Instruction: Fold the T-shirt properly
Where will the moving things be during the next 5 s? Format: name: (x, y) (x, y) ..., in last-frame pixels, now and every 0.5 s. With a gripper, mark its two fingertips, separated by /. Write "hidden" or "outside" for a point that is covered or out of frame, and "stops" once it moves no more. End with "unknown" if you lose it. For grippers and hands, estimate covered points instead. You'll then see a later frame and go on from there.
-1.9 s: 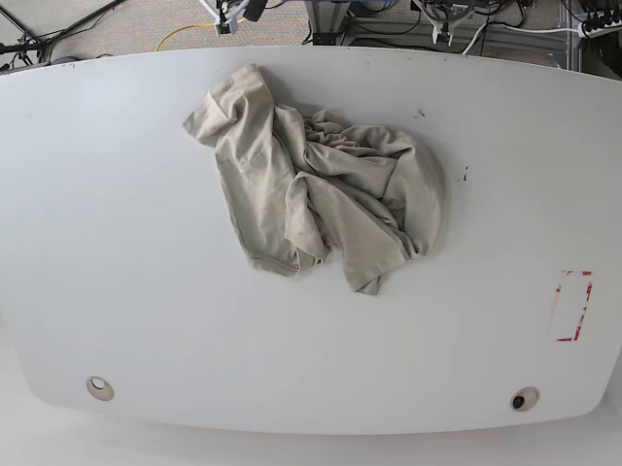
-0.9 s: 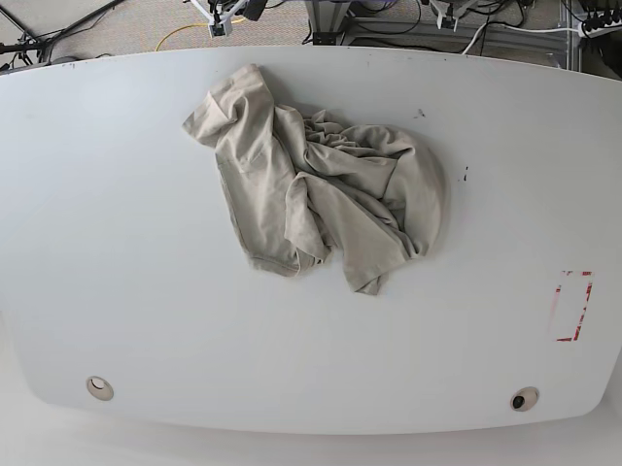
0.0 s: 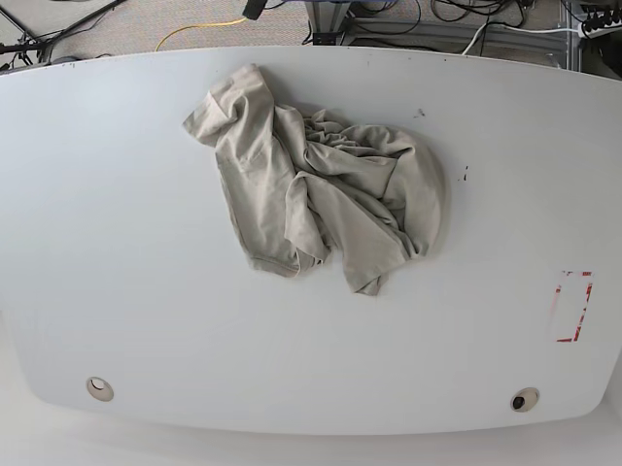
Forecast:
beige T-shirt: (321, 183) (321, 183) (321, 183) (321, 183) (321, 183) (321, 183) (321, 183) (321, 183) (321, 183) (299, 184) (281, 184)
robot's left gripper: outside outside (545, 42)/(514, 37) (543, 70)/(497, 68) (533, 74)/(486, 74) (529, 90)/(481, 89) (529, 93)/(481, 92) (530, 93)/(481, 93) (526, 113)/(479, 114) (508, 177)/(463, 183) (476, 262)/(433, 269)
robot's right gripper: outside outside (218, 16)/(217, 16) (205, 97)/(203, 97) (208, 191)/(181, 202) (223, 235)/(192, 252) (247, 242)/(218, 257) (273, 248)/(245, 261) (266, 246)/(264, 247) (226, 254)/(225, 255) (200, 257)/(198, 258)

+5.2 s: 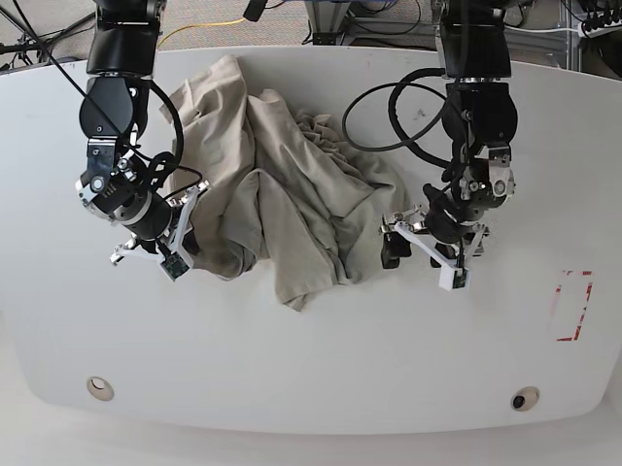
beige T-shirt: (276, 184) (273, 184) (269, 195) (265, 224) (327, 314) (356, 389) (317, 336) (317, 265) (336, 214) (343, 193) (347, 179)
robot's left gripper: (443, 273)/(401, 276) (399, 265)/(360, 260) (377, 259)/(376, 258) (405, 274)/(403, 273) (494, 355)/(492, 354) (548, 453)/(545, 452) (500, 370)/(498, 369) (460, 236)/(458, 235) (451, 167)/(449, 166) (475, 137)/(448, 118) (503, 148)/(475, 127)
robot's right gripper: (194, 255)/(192, 256) (194, 253)/(192, 254) (164, 255)/(162, 255) (147, 304)/(145, 305) (124, 397)/(122, 398) outside (106, 399)/(104, 400) (105, 279)/(103, 280) (115, 207)/(113, 208) (127, 169)/(126, 170) (137, 144)/(136, 145)

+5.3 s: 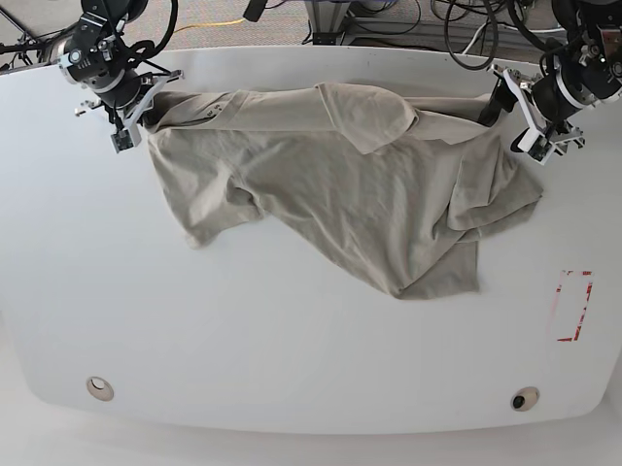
robot's left gripper: (513, 154)/(485, 133) (454, 109)/(432, 83) (448, 105)/(432, 75) (531, 226)/(506, 201) (547, 262)/(519, 257) (509, 274)/(484, 277) (476, 287)/(453, 289) (444, 287)/(437, 288) (441, 286)/(434, 286) (442, 283)/(436, 283) (450, 284)/(450, 284)
robot's right gripper: (148, 126)/(146, 127) (146, 122)/(143, 122) (151, 122)/(137, 125) (160, 125)/(128, 131) (160, 128)/(128, 135) (160, 128)/(128, 135) (143, 130)/(111, 132) (110, 130)/(85, 123) (132, 143)/(111, 135) (159, 162)/(141, 156) (140, 159)/(139, 159)

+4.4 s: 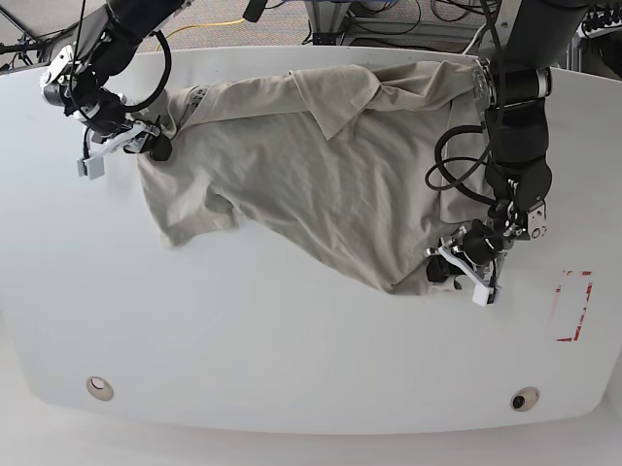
beige T-shirt: (343, 162) (342, 165) (348, 181) (355, 248) (346, 354) (340, 399) (335, 367) (316, 280) (316, 243) (323, 210) (324, 210)
robot's left gripper: (442, 284)/(435, 284) (449, 282)/(448, 282) (450, 318)/(449, 318) (496, 360)/(495, 360) (584, 459)/(583, 459) outside (588, 427)/(587, 427) (541, 308)/(540, 307) (523, 192)/(522, 192) (552, 152)/(551, 152) (546, 181)/(545, 181)
robot's right gripper: (161, 160)/(140, 153) (141, 156)/(140, 156) (132, 201)/(131, 201) (150, 308)/(148, 308) (115, 427)/(114, 428) outside (83, 422)/(81, 422) (112, 273)/(110, 274) (138, 178)/(137, 179) (149, 119)/(148, 120) (152, 132)/(151, 133)

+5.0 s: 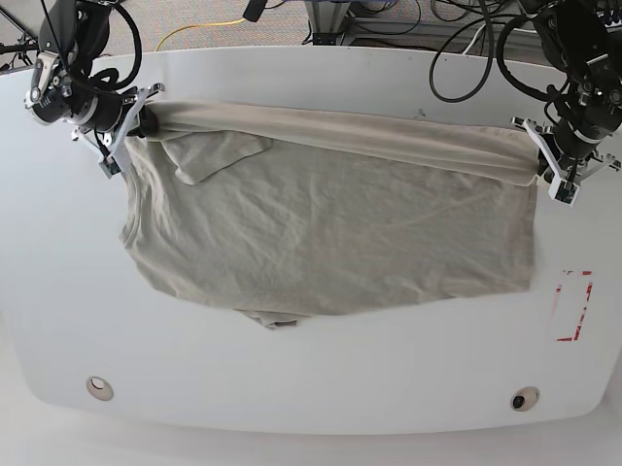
beige T-shirt: (324, 210) (323, 211) (322, 213) (322, 215) (322, 216) (323, 217) (323, 217) (323, 217) (323, 214) (327, 182) (327, 158)
robot's left gripper: (546, 181)/(545, 181) (547, 189)/(546, 189) (534, 199)/(528, 197) (543, 210)/(520, 202) (547, 253)/(520, 243) (556, 191)/(530, 183) (549, 188)/(523, 180) (540, 180)/(513, 174) (520, 174)/(518, 173) (526, 133)/(524, 132) (548, 109)/(537, 104)
robot's right gripper: (152, 132)/(151, 133) (146, 159)/(144, 160) (144, 169)/(143, 169) (136, 195)/(110, 201) (133, 188)/(95, 202) (151, 146)/(113, 157) (146, 144)/(111, 149) (146, 147)/(119, 150) (135, 147)/(133, 147) (120, 123)/(118, 124) (124, 93)/(121, 95)

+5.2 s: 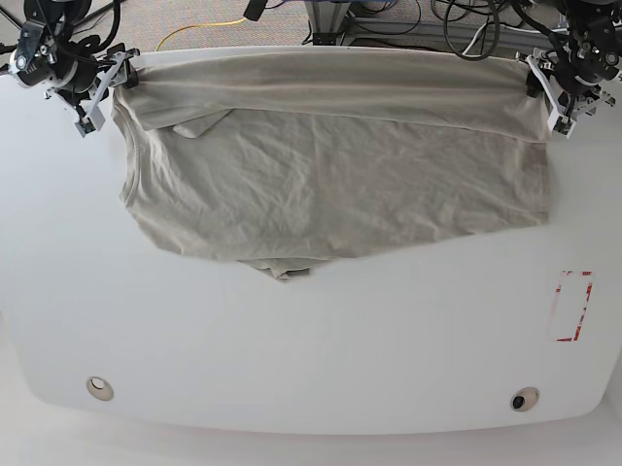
robot's left gripper: (557, 113)/(533, 102) (571, 148)/(543, 134) (574, 148)/(547, 135) (561, 127)/(535, 112) (561, 137)/(537, 126) (580, 199)/(553, 190) (593, 206)/(565, 199) (587, 203)/(559, 195) (585, 204)/(558, 196) (585, 203)/(557, 196) (581, 197)/(554, 190)
robot's right gripper: (132, 88)/(108, 97) (132, 119)/(96, 132) (127, 158)/(90, 170) (149, 163)/(112, 177) (158, 164)/(122, 178) (145, 219)/(113, 222) (171, 262)/(146, 265) (190, 248)/(171, 250) (171, 235)/(170, 235) (195, 229)/(158, 243) (247, 264)/(220, 272)

